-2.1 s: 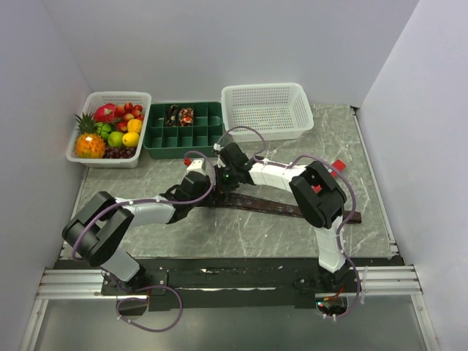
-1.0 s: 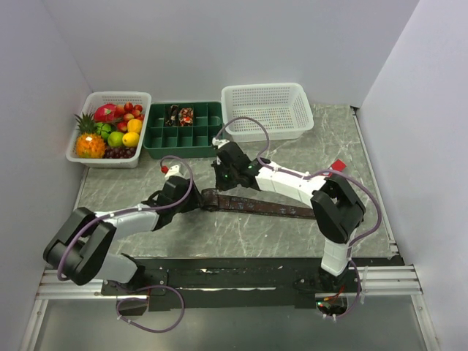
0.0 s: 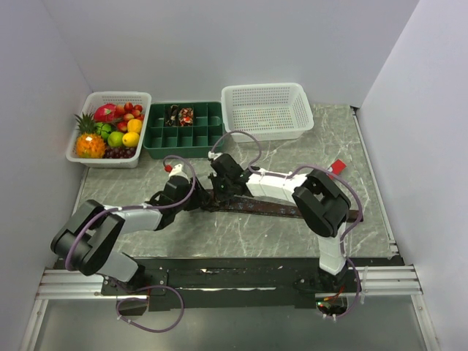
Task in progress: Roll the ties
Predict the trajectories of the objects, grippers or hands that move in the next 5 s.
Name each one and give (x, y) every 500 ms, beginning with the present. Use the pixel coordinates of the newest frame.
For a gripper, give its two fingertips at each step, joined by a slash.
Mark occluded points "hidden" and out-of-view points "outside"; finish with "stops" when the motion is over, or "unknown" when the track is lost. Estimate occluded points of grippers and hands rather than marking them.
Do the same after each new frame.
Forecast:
dark brown patterned tie: (269, 208) (270, 209) (268, 211) (262, 212) (260, 213) (260, 214) (261, 214) (263, 214) stops
robot's left gripper: (200, 200)/(211, 196) (207, 200)/(212, 197) (203, 201)/(203, 200) (200, 197)/(200, 197) (198, 198)/(199, 198) (200, 199)/(200, 199) (203, 201)/(203, 201) (203, 201)/(208, 202) (206, 204)/(217, 205) (214, 204)/(224, 205) (214, 204)/(224, 204)
robot's right gripper: (215, 199)/(215, 199) (216, 202)/(216, 202) (209, 204)/(209, 204) (202, 206)/(202, 206) (202, 204)/(202, 204) (208, 194)/(208, 194) (220, 207)/(220, 207) (220, 210)/(220, 210) (221, 208)/(221, 208) (230, 203)/(230, 203) (225, 201)/(225, 201)

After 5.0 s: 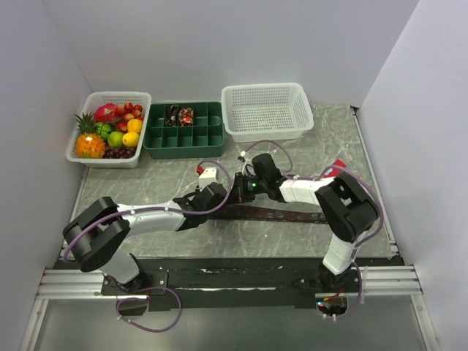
robot's left gripper: (214, 204)/(223, 204) (215, 203)/(224, 202) (220, 203)/(220, 203) (218, 205)/(218, 205) (217, 203)/(217, 203) (210, 207)/(210, 207) (210, 213)/(210, 213) (200, 208)/(210, 205) (189, 217)/(199, 212) (195, 212)/(204, 207) (198, 213)/(207, 208)
robot's right gripper: (225, 202)/(225, 202) (224, 208)/(224, 208) (222, 206)/(222, 206) (218, 206)/(218, 206) stops

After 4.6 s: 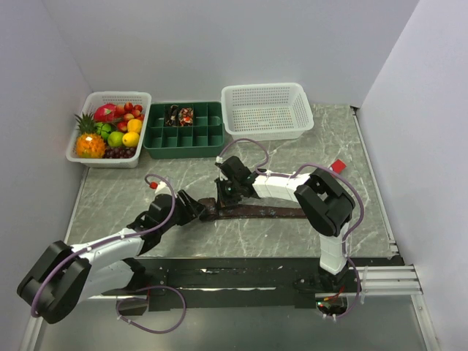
robot's left gripper: (196, 211)/(204, 206) (199, 213)/(207, 209) (202, 212)/(207, 209) (204, 207)/(204, 207) (200, 204)/(200, 204) (204, 205)/(204, 205) (202, 206)/(206, 206) (203, 204)/(212, 204) (208, 206)/(214, 206) (214, 206)/(219, 206) (220, 208)/(226, 209)
robot's right gripper: (218, 207)/(218, 207) (218, 208)/(218, 208) (216, 207)/(216, 207) (216, 207)/(216, 207) (216, 205)/(216, 205) (213, 206)/(213, 206) (210, 208)/(210, 208) (210, 210)/(210, 210) (213, 213)/(213, 213) (222, 207)/(222, 207) (225, 195)/(225, 195)

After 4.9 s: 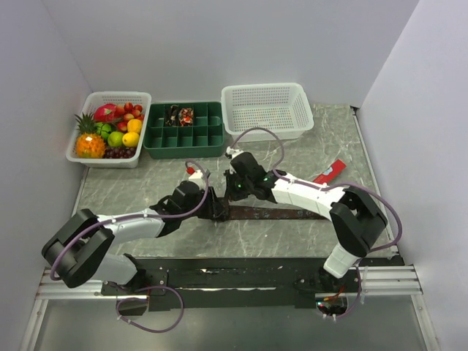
dark brown patterned tie: (267, 213) (267, 213) (268, 213) (268, 213) (268, 213) (267, 213) (267, 213) (264, 212) (257, 209) stops
robot's left gripper: (219, 208)/(225, 209) (221, 209)/(227, 209) (222, 209)/(228, 209) (222, 209)/(228, 209) (205, 208)/(219, 205) (215, 211)/(224, 207) (217, 210)/(219, 209) (213, 208)/(216, 207) (203, 200)/(206, 199) stops
robot's right gripper: (226, 196)/(226, 196) (225, 202)/(225, 202) (228, 206)/(228, 206) (228, 207)/(228, 207) (228, 207)/(228, 207) (228, 207)/(228, 207) (227, 208)/(227, 208) (222, 207)/(222, 207) (210, 198)/(210, 198) (213, 202)/(213, 202) (220, 208)/(220, 208)

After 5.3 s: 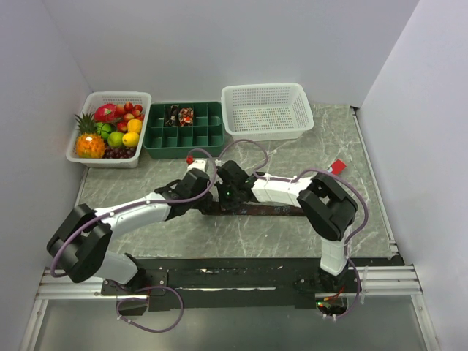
dark brown patterned tie: (257, 209) (257, 209) (260, 210) (261, 210) (263, 210) (265, 210) (265, 211) (265, 212) (265, 215) (263, 217) (262, 217)
robot's left gripper: (202, 200)/(206, 200) (206, 199)/(210, 200) (209, 199)/(213, 200) (210, 200)/(215, 201) (214, 203)/(225, 204) (221, 203)/(232, 204) (227, 204)/(237, 205) (229, 206)/(239, 207) (223, 204)/(237, 205) (206, 217)/(222, 213) (212, 224)/(225, 218)
robot's right gripper: (220, 209)/(220, 209) (220, 208)/(220, 208) (219, 206)/(219, 206) (215, 204)/(215, 204) (220, 208)/(220, 208) (233, 200)/(233, 200) (235, 194)/(235, 194) (236, 203)/(236, 203) (239, 206)/(239, 206) (240, 214)/(240, 214) (240, 215)/(240, 215)

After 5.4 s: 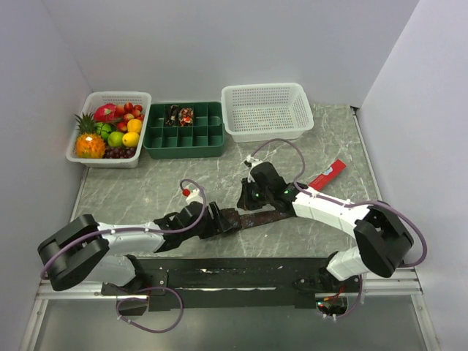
dark brown patterned tie: (262, 217) (262, 217) (262, 217) (261, 216) (258, 213) (256, 208) (254, 204) (255, 204) (258, 205) stops
robot's left gripper: (218, 229)/(231, 225) (219, 227)/(232, 223) (221, 225)/(231, 222) (223, 219)/(228, 218) (219, 214)/(228, 213) (215, 206)/(225, 207) (213, 202)/(223, 204) (214, 200)/(225, 202) (217, 198)/(230, 200) (222, 198)/(236, 201) (229, 199)/(242, 202)
robot's right gripper: (238, 205)/(238, 205) (233, 217)/(233, 217) (234, 215)/(234, 215) (238, 213)/(238, 213) (235, 215)/(235, 215) (224, 209)/(224, 209) (224, 205)/(224, 205) (230, 195)/(230, 195) (236, 191)/(236, 191) stops

